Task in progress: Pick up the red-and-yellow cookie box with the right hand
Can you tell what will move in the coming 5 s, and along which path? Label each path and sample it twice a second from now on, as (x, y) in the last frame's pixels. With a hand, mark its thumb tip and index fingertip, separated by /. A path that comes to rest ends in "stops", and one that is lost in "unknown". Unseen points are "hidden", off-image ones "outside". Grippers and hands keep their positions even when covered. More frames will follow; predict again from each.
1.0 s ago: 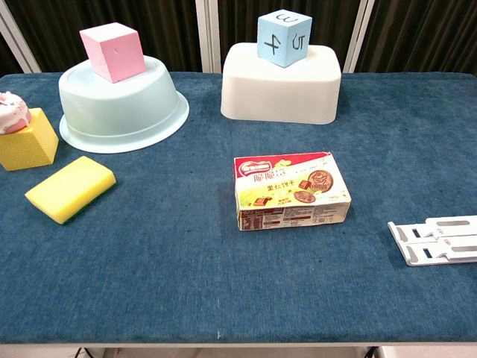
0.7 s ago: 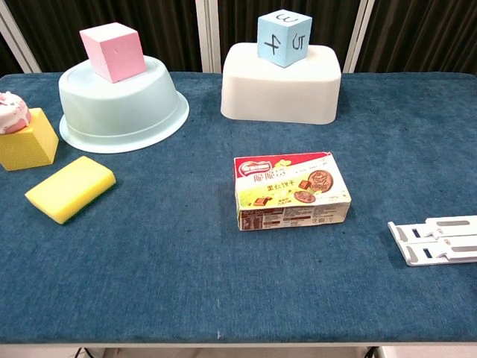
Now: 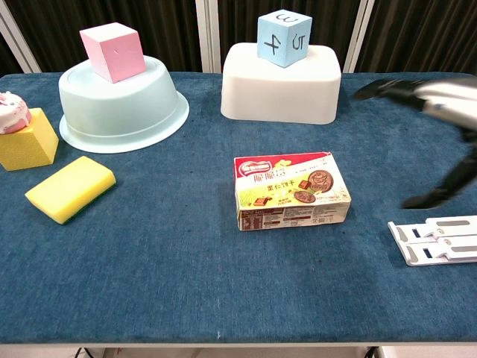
red-and-yellow cookie box: (291, 191) (291, 191) (289, 189) (275, 162) (288, 126) (319, 119) (323, 123) (318, 124) (317, 124) (319, 125) (316, 121)
right robot hand: (403, 205)/(355, 96) (274, 225)/(241, 138) (260, 224)/(235, 154) (245, 183)/(232, 115) (265, 130)/(260, 67) (309, 119)/(301, 59) (324, 130)/(320, 59) (349, 131)/(335, 45) (356, 118)/(328, 29) (343, 120)/(310, 44) (308, 127)/(281, 65)

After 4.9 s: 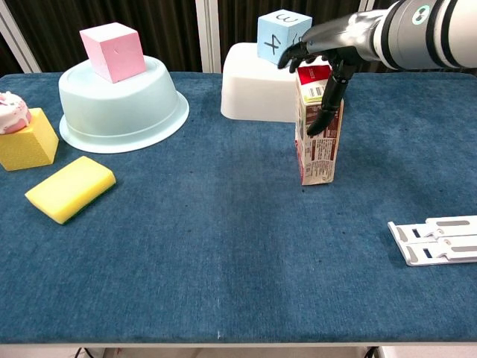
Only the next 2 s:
red-and-yellow cookie box: (319, 125) (305, 109) (296, 104) (290, 120) (288, 141)
right robot hand: (310, 133)/(279, 66) (299, 103)/(285, 59) (303, 92)/(295, 55) (311, 112)/(304, 64) (312, 139)/(307, 79)

